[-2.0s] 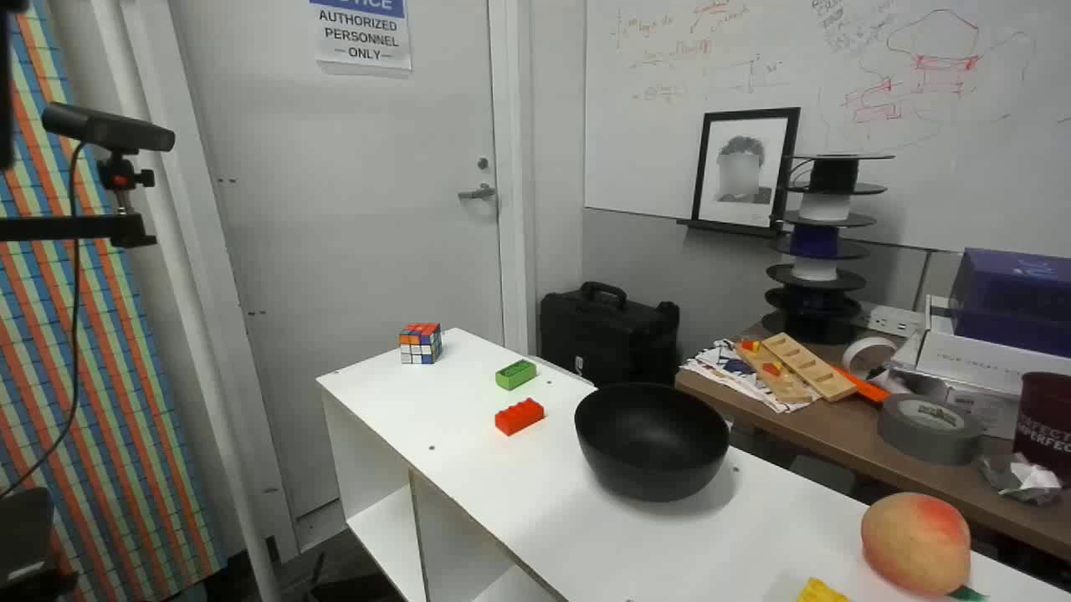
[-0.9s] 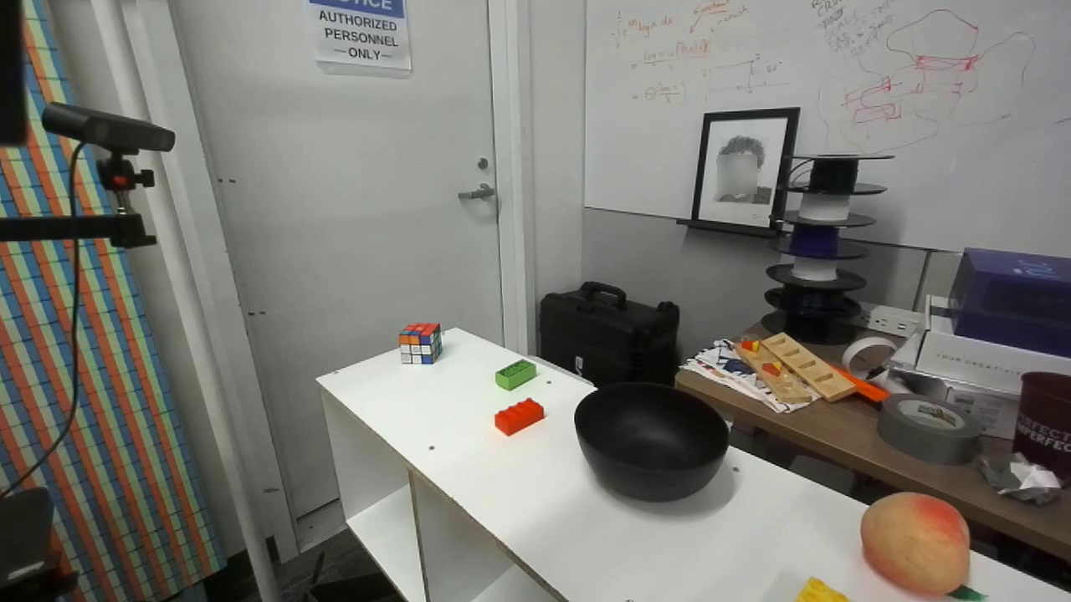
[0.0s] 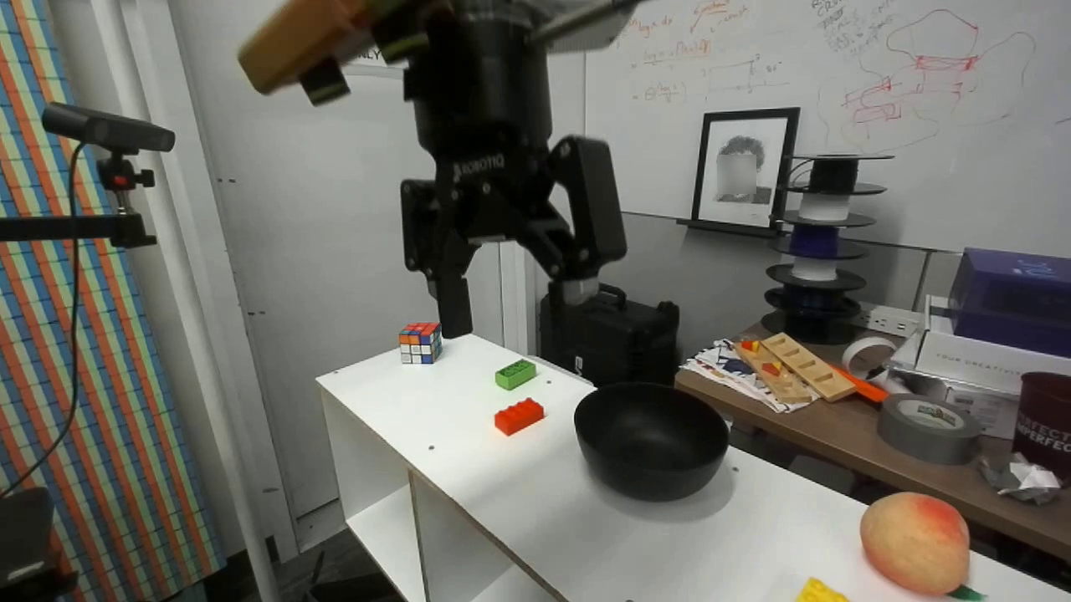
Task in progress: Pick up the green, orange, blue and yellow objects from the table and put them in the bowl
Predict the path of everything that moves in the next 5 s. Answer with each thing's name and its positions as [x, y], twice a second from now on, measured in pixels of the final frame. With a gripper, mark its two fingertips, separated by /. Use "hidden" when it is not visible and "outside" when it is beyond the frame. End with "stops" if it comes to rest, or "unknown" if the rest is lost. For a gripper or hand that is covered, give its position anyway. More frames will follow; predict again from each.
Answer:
orange-red toy brick: [519, 416] [519, 416] [519, 416] [519, 416] [519, 416] [518, 415] [540, 378] [597, 348] [652, 434] [638, 454] [654, 448]
gripper: [571, 345]/[463, 335] [555, 386]/[480, 376] [533, 411]/[475, 396] [544, 413]/[494, 396] [549, 429]/[504, 408] [533, 424]/[514, 414] [540, 390]/[524, 381] [630, 316]/[612, 309] [696, 355]/[669, 345] [684, 345]/[627, 326] [582, 321]/[533, 308]

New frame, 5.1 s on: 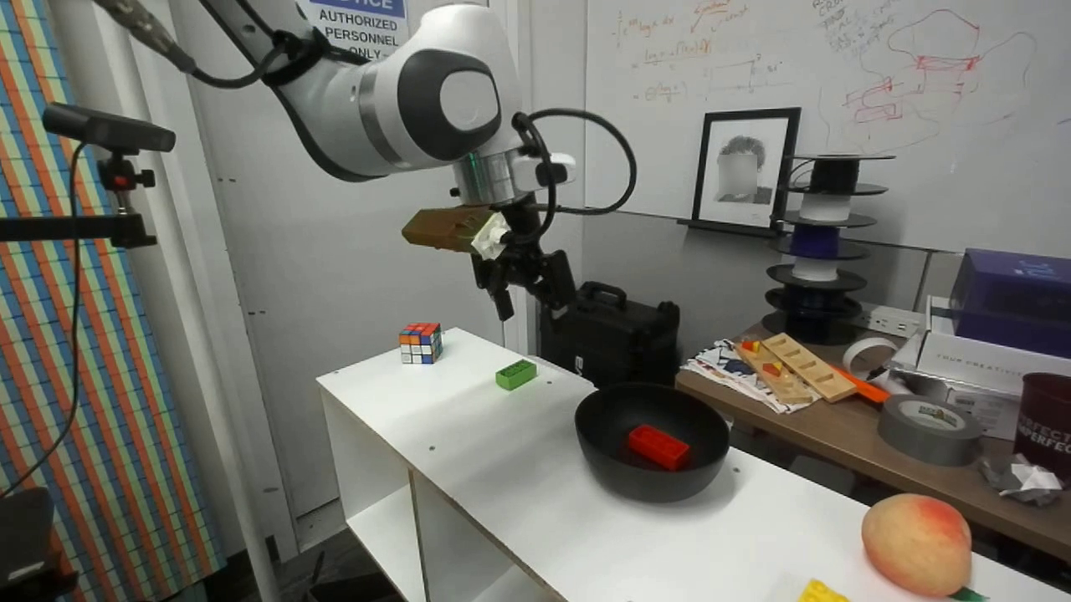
green toy brick: [515, 375] [515, 375] [515, 375] [516, 375] [517, 375] [531, 375] [586, 319] [622, 316] [641, 348] [627, 443] [644, 456]
gripper: [556, 332]/[509, 319] [509, 400]/[463, 386] [515, 378]/[470, 369] [534, 378]/[490, 369] [529, 384]/[505, 379] [538, 381]/[521, 378] [591, 322]/[572, 319] [668, 309]/[644, 308] [650, 349]/[627, 343] [669, 352]/[619, 335] [764, 311]/[666, 307]

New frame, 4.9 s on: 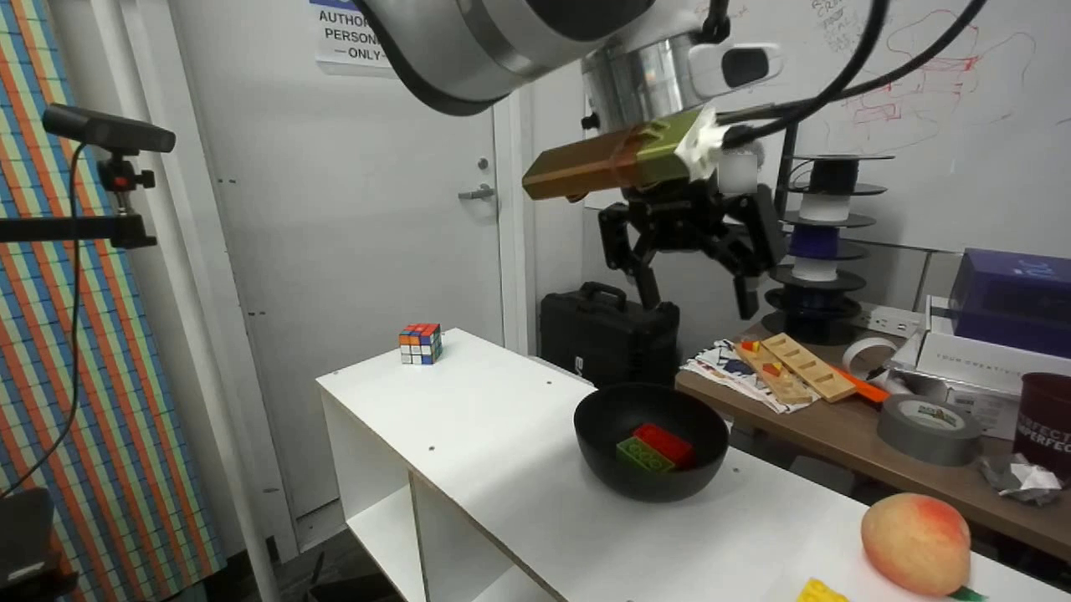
yellow toy brick: [820, 597] [820, 597] [820, 597] [820, 597] [820, 597] [820, 597] [820, 597] [821, 598] [820, 596] [777, 535] [690, 448]
gripper: [743, 315]/[654, 309] [935, 324]/[761, 320] [1056, 487]/[819, 423] outside/[800, 553] outside/[814, 583] outside outside/[775, 577] outside outside [830, 589]/[782, 562] [699, 465]/[662, 450]

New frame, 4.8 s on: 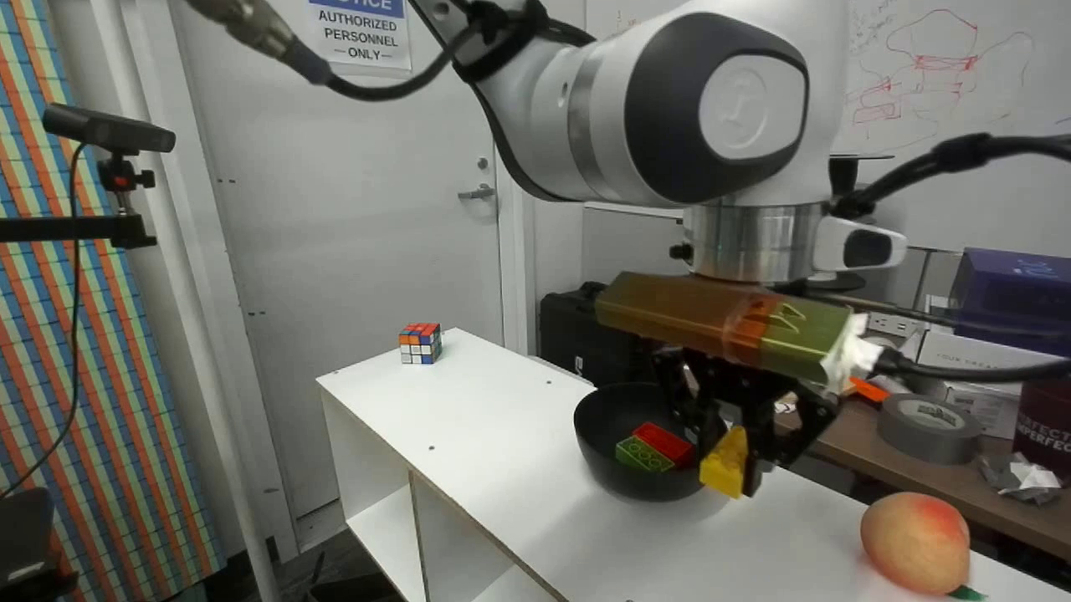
yellow toy brick: [726, 462] [644, 429] [662, 417] [701, 432] [676, 444] [666, 448] stops
gripper: [755, 496]/[713, 477] [663, 453]/[630, 439] [679, 434]/[644, 422] [739, 407]/[658, 385] [764, 397]/[674, 376] [830, 449]/[696, 413] outside/[882, 521] outside/[881, 522] outside/[897, 585] outside outside

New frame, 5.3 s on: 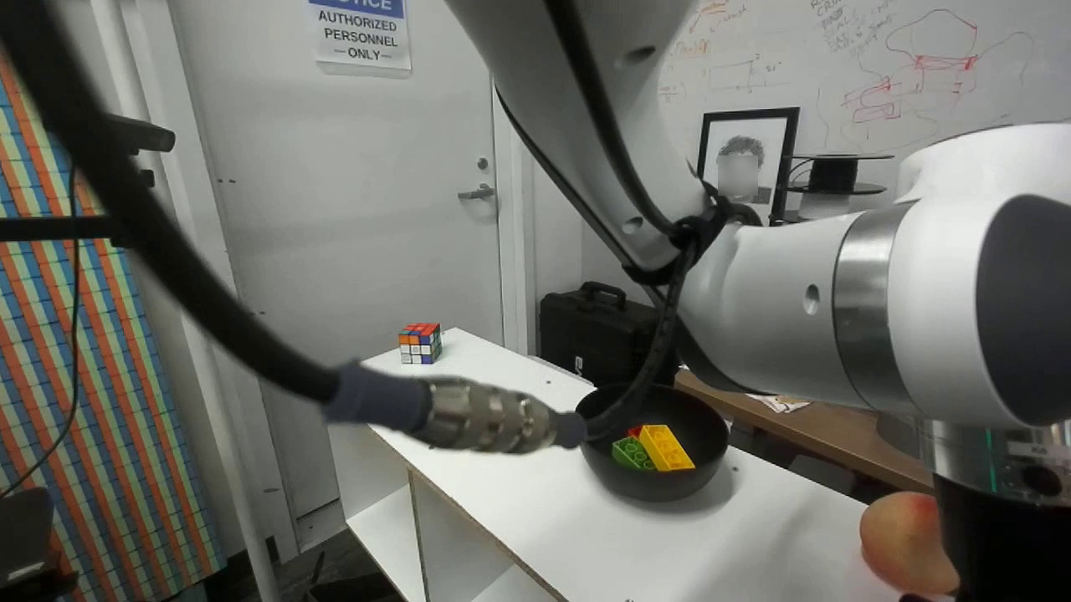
blue toy brick: hidden hidden hidden hidden hidden [711, 461] [672, 435] [669, 448] [658, 455] stops
gripper: outside outside outside outside outside [713, 474]/[684, 479] [694, 450]/[662, 457] [700, 443]/[621, 457] [650, 360]/[566, 366] [604, 314]/[516, 306] [544, 338]/[456, 312]

